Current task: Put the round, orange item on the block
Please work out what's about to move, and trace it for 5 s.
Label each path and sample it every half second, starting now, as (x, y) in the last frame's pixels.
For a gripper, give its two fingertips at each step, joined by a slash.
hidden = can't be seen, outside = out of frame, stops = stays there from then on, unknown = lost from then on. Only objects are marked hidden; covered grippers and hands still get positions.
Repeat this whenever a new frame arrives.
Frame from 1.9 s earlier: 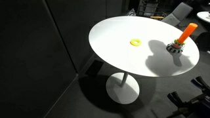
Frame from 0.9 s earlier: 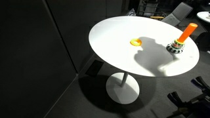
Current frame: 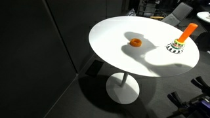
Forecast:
gripper: (173, 8)/(158, 9) (164, 17)/(150, 19) (164, 18)/(150, 19) (160, 22)/(147, 23) (154, 30)/(142, 30) (149, 35)/(138, 36) (148, 38)/(137, 39) (148, 40)/(138, 41) (150, 42)/(140, 44) (154, 41)/(143, 43) (154, 41)/(143, 42)

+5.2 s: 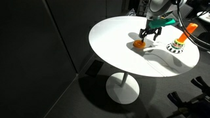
orange ring: (139, 44) (140, 44) (142, 44) (144, 40) (148, 33) (155, 27) (162, 21) (170, 19) (180, 19) (189, 20) (195, 21)
gripper: (154, 40)/(143, 42) (153, 41)/(142, 43) (151, 43)/(144, 44) (149, 41)/(146, 41) (152, 32)/(149, 32) (159, 26)/(157, 26) (167, 21)/(165, 21) (177, 18)/(174, 18) (187, 19)/(184, 19) (197, 21)/(193, 21) (203, 22)/(200, 22)

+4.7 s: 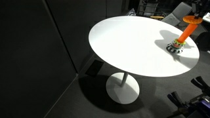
orange ring: (193, 20) (196, 21) (194, 22) (194, 22) (193, 24) stops
gripper: (200, 21)/(196, 21) (203, 22)/(200, 22) (201, 23)/(198, 23) (201, 24)/(198, 24) (202, 24)/(196, 24) (205, 24)/(195, 24) outside/(193, 21) outside/(199, 15) outside/(200, 18) outside/(202, 19) outside/(202, 20)

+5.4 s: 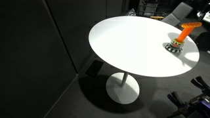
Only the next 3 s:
orange ring: (192, 25) (192, 25) (192, 25) (191, 27) (181, 40) stops
gripper: outside/(201, 21) outside/(200, 23) outside/(200, 23) outside/(201, 25) outside/(200, 27) outside/(200, 27) (209, 24)/(196, 25)

